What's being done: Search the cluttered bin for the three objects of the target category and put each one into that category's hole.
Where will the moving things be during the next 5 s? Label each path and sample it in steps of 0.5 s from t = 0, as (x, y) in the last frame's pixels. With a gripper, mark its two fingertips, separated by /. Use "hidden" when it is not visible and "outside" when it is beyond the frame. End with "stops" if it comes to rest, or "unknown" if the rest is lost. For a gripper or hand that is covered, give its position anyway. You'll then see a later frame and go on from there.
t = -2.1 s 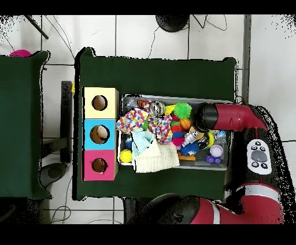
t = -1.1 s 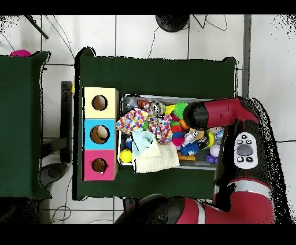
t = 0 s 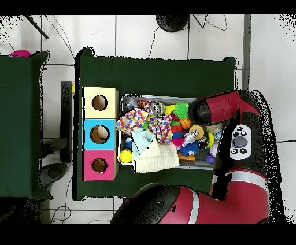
gripper: (224, 103)/(232, 105) (230, 109)/(239, 112) (229, 110)/(238, 113) (228, 112)/(236, 115) (228, 114)/(236, 118) (222, 113)/(231, 116) (209, 110)/(219, 112) (215, 111)/(225, 113) (219, 108)/(228, 111) (213, 115)/(222, 119) (201, 120)/(208, 124)

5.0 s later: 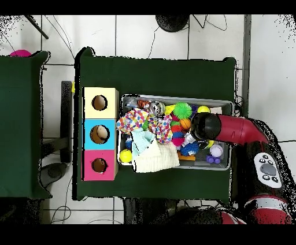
polka-dot cloth: (162, 129) (162, 129) (162, 129) (162, 129) (162, 129) (162, 129) (162, 129) (162, 129) (161, 129) (159, 128) (157, 126)
multicoloured fuzzy caterpillar toy: (177, 130) (177, 130) (175, 130) (175, 130) (175, 130) (175, 130) (175, 130) (175, 130) (174, 130) (173, 129) (170, 129)
gripper: (201, 120)/(208, 124) (189, 122)/(197, 127) (184, 129)/(191, 134) (181, 131)/(189, 136) (179, 133)/(186, 138) (183, 132)/(191, 138) (184, 129)/(190, 135) (188, 130)/(194, 136) (181, 124)/(188, 130) (172, 126)/(180, 131) (164, 125)/(171, 130)

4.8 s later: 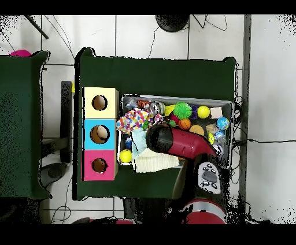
polka-dot cloth: (157, 127) (156, 125) (156, 124) (154, 125) (152, 126) (151, 127) (151, 129) (157, 133) (172, 142) (184, 150) (187, 152)
silver toy robot: hidden (191, 138) (191, 138) (191, 138) (190, 138) (189, 138) (189, 139) (191, 139) (199, 136) (204, 132) (204, 132)
multicoloured fuzzy caterpillar toy: (171, 129) (170, 129) (169, 129) (168, 129) (167, 129) (167, 129) (167, 129) (170, 129) (177, 130) (182, 130) (182, 130)
blue spiky ball: hidden hidden hidden (191, 147) (191, 147) (191, 147) (191, 147) (192, 147) (197, 146) (201, 146) (201, 147)
gripper: (166, 126)/(173, 131) (164, 123)/(171, 128) (163, 121)/(170, 127) (159, 121)/(165, 128) (154, 121)/(159, 128) (152, 126)/(157, 133) (152, 126)/(157, 133) (160, 130)/(165, 137) (177, 137)/(183, 143) (193, 146)/(199, 152) (196, 149)/(202, 156)

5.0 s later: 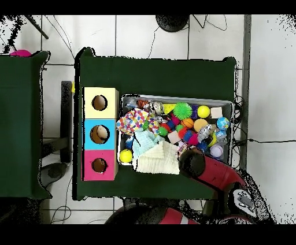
cream cloth: (156, 159) (156, 159) (156, 159) (155, 159) (155, 159) (155, 159) (155, 159) (155, 159) (155, 158) (159, 155) (162, 152)
light blue cloth: (146, 144) (146, 144) (146, 144) (146, 144) (146, 144) (146, 144) (146, 144) (146, 144) (145, 144) (150, 139) (152, 137)
polka-dot cloth: (187, 152) (184, 152) hidden hidden hidden (178, 155) (178, 155) hidden hidden hidden hidden
gripper: (196, 149)/(202, 156) (193, 149)/(200, 155) (186, 150)/(192, 156) (188, 148)/(195, 154) (196, 137)/(204, 143) (191, 136)/(199, 142) (179, 141)/(184, 148) (169, 145)/(173, 153) (162, 145)/(166, 153) (180, 142)/(183, 150) (190, 142)/(195, 149)

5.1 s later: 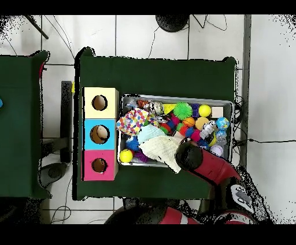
cream cloth: (163, 151) (166, 149) (166, 149) (166, 149) (166, 149) (166, 149) (165, 149) (165, 149) (166, 148) (170, 148) (176, 150)
light blue cloth: (152, 136) (153, 136) (153, 136) (153, 136) (153, 136) (153, 136) (153, 136) (153, 136) (153, 135) (157, 134) (161, 137)
polka-dot cloth: hidden (191, 158) (194, 158) (194, 158) (194, 158) (194, 158) (194, 158) (194, 158) (196, 157) (198, 156) (205, 156)
gripper: (191, 142)/(197, 148) (205, 142)/(211, 148) (228, 136)/(235, 142) (227, 142)/(235, 149) (207, 141)/(215, 148) (193, 137)/(200, 144) (179, 137)/(185, 143) (168, 136)/(173, 143) (165, 134)/(169, 141) (167, 134)/(172, 140) (175, 141)/(181, 147)

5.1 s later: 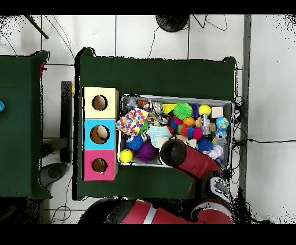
cream cloth: (177, 150) (179, 151) (181, 151) (190, 153) (204, 156) (217, 149) (224, 136) (220, 119) (207, 121) (197, 125) (197, 125)
light blue cloth: (161, 137) (163, 138) (164, 138) (171, 139) (187, 141) (195, 138) (203, 136) (202, 130) (200, 123) (195, 118) (194, 117)
polka-dot cloth: (206, 156) (208, 156) (208, 156) hidden hidden (216, 166) (202, 156) stops
gripper: (178, 142)/(184, 148) (184, 149)/(184, 149) (186, 148)/(186, 148) (202, 151)/(202, 151) (216, 155)/(216, 155) (230, 149)/(230, 149) (238, 137)/(238, 137) (233, 113)/(233, 113) (209, 117)/(209, 117) (194, 129)/(194, 129) (194, 132)/(201, 139)

